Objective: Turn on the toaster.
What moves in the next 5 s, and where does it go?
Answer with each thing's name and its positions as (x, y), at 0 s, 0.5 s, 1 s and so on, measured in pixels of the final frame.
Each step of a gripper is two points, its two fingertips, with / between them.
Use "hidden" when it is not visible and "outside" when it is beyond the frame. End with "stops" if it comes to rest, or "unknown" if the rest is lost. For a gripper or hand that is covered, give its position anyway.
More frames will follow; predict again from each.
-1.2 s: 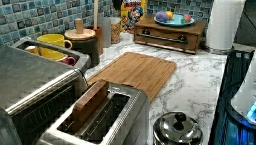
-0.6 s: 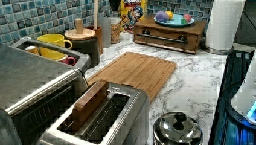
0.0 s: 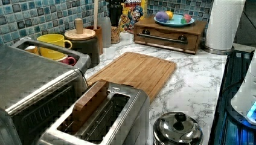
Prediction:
brown wooden toast slice: (91, 109) (91, 109) (91, 109) (91, 109) (91, 109) (91, 109) (91, 111) (91, 113) (90, 118) (88, 123) (88, 123)
black robot gripper: (114, 26)/(116, 25) (124, 41)/(125, 39) (125, 47)/(126, 46) (127, 60)/(128, 59) (129, 75)/(130, 73) (126, 73)/(127, 71) (130, 84)/(131, 82) (132, 93)/(134, 91) (131, 99)/(132, 97) (128, 105)/(129, 103) (128, 105)/(130, 103)

